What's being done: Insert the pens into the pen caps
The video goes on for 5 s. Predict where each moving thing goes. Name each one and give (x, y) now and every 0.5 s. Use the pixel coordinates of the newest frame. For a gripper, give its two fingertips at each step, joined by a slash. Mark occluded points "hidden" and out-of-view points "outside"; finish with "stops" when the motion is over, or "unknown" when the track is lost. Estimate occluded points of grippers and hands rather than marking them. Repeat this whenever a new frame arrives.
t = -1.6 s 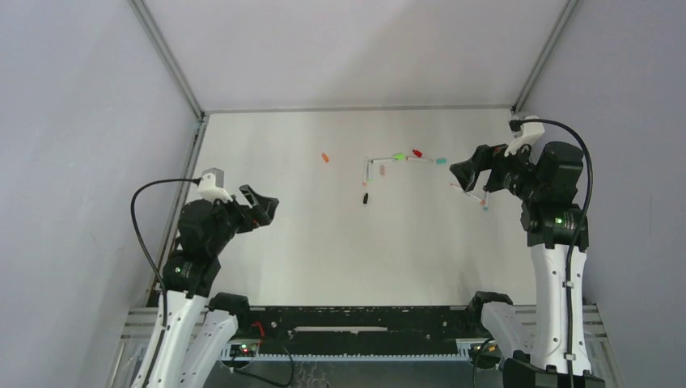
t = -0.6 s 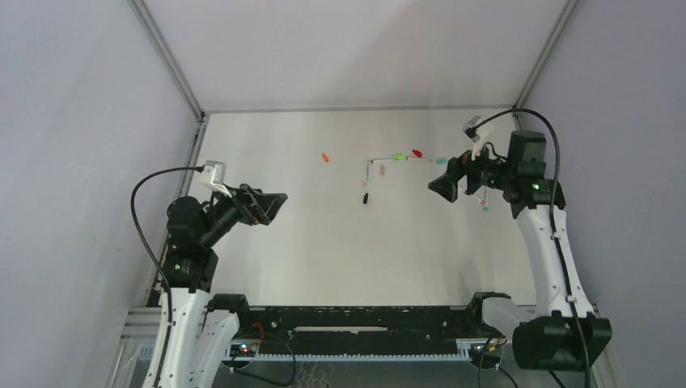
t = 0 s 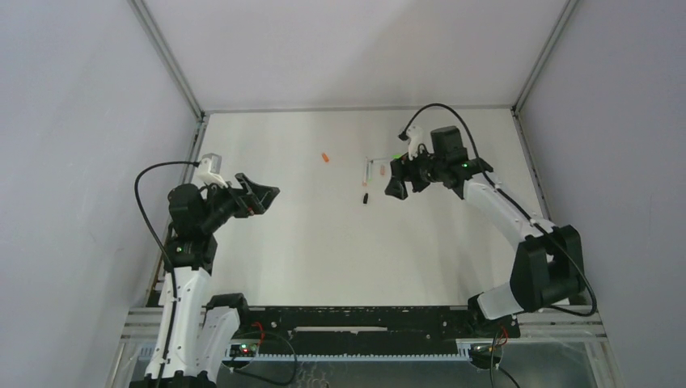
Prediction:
robot's right gripper: (386, 191)/(404, 179) (374, 169)/(381, 167) (372, 164)/(379, 163) (370, 162)/(376, 162) (370, 165)/(374, 165) (371, 167)/(375, 167) (376, 166)/(380, 166) (378, 165)/(385, 165) (383, 155)/(391, 154) (397, 143)/(405, 143) (395, 144)/(401, 144)

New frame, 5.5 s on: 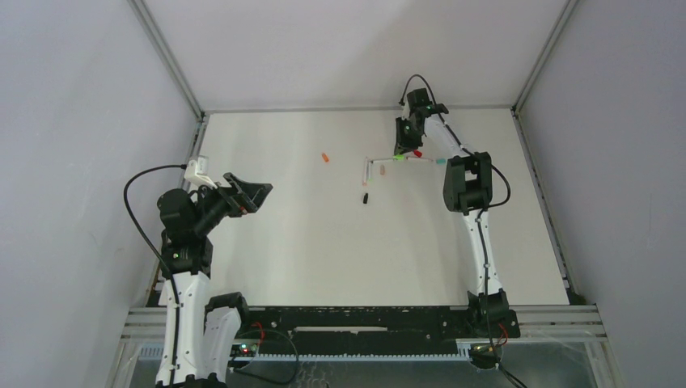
green pen cap: (399, 158) (398, 167) (397, 184) (396, 191) stops
white pen with green tip: (370, 170) (370, 170) (370, 170) (370, 170) (370, 170) (370, 170) (370, 170) (370, 170) (373, 174) (377, 181) (382, 186)
robot's right gripper: (395, 152)/(400, 152) (394, 162)/(398, 163) (392, 180)/(396, 180) (390, 184)/(395, 183) (368, 157)/(374, 155) (371, 170)/(376, 169) (369, 168)/(376, 167) (368, 171)/(374, 170) (373, 173)/(375, 173) (377, 183)/(378, 183) (380, 185)/(381, 185)

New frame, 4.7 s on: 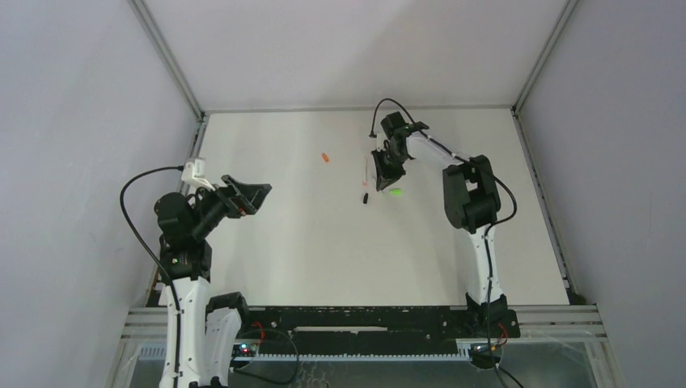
white pen with green tip: (379, 185) (384, 186) (383, 190) (378, 202) (377, 206) (376, 202) (375, 201) (386, 189) (400, 180) stops
robot's left gripper: (248, 187)/(269, 185) (274, 189)/(290, 191) (339, 201)/(347, 204) (363, 196)/(369, 200) (374, 193)/(374, 193) (373, 189)/(373, 189) (373, 189)/(373, 189) (350, 190)/(355, 194) (311, 167)/(321, 154) (294, 180)/(310, 161) (284, 178)/(298, 158)
robot's right gripper: (379, 188)/(380, 188) (383, 187)/(384, 187) (384, 190)/(385, 190) (378, 206)/(378, 204) (377, 208)/(377, 207) (373, 212)/(373, 205) (369, 209)/(369, 207) (380, 201)/(380, 201) (405, 184)/(405, 183) stops

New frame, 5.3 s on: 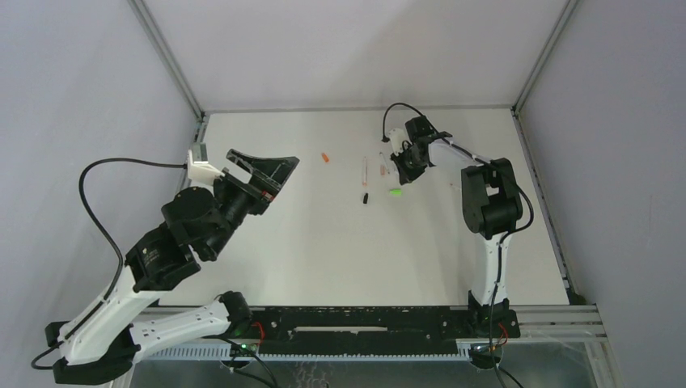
green pen cap: (396, 191) (392, 197) (389, 204) (386, 207) (384, 210) (384, 210) hidden hidden hidden hidden hidden
white pen with green tip: (398, 176) (393, 185) (388, 194) (404, 180) (420, 166) (424, 175) stops
robot's left gripper: (285, 178)/(300, 158) (281, 179)/(295, 159) (280, 181)/(294, 165) (310, 211)/(332, 209) (339, 216)/(363, 217) (370, 209)/(381, 211) (376, 207)/(387, 210) (381, 206)/(390, 209) (381, 213)/(383, 215) (358, 244)/(360, 246) (354, 245)/(358, 252)
robot's right gripper: (402, 181)/(403, 181) (398, 189)/(398, 188) (394, 201)/(394, 201) (380, 217)/(381, 217) (416, 173)/(416, 173) (419, 184)/(420, 184) stops

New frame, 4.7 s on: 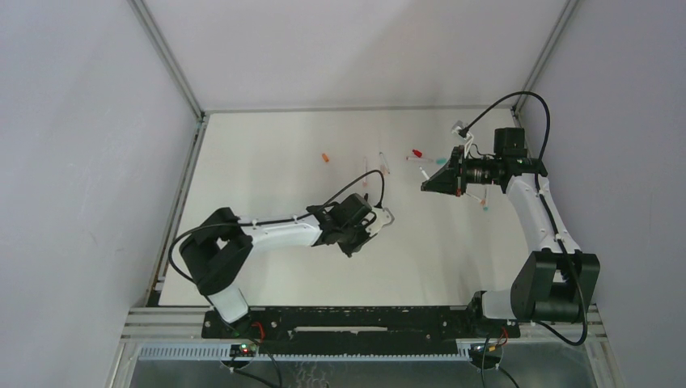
robot's left gripper: (357, 247)/(359, 250) (349, 235)/(358, 250) (338, 226)/(355, 235) (347, 246)/(348, 246) (350, 258)/(350, 258) (353, 247)/(353, 247) (349, 237)/(349, 237) (340, 230)/(345, 229) (336, 233)/(346, 232) (344, 239)/(357, 237) (348, 239)/(362, 236)

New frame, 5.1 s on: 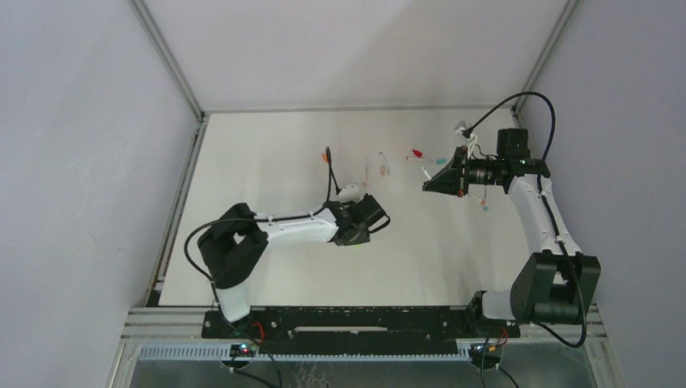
green pen cap: hidden hidden (355, 240) (355, 241) hidden (346, 202) (349, 187) (359, 181) (373, 178) (380, 176) (384, 178)
white pen with green tip: (429, 177) (429, 177) (431, 176) (432, 176) (432, 180) (422, 193) (406, 199) (403, 199) stops
robot's left gripper: (349, 239)/(362, 237) (350, 241)/(361, 240) (350, 240)/(358, 239) (355, 239)/(356, 239) (347, 225)/(347, 225) (345, 196)/(345, 196) (348, 181)/(348, 181) (358, 178)/(358, 178) (371, 174)/(371, 174) (377, 172)/(377, 172) (381, 175)/(381, 175)
robot's right gripper: (425, 185)/(425, 185) (425, 185)/(425, 185) (427, 184)/(427, 184) (428, 184)/(428, 184) (429, 187)/(429, 187) (415, 199)/(416, 198) (395, 208)/(395, 207) stops

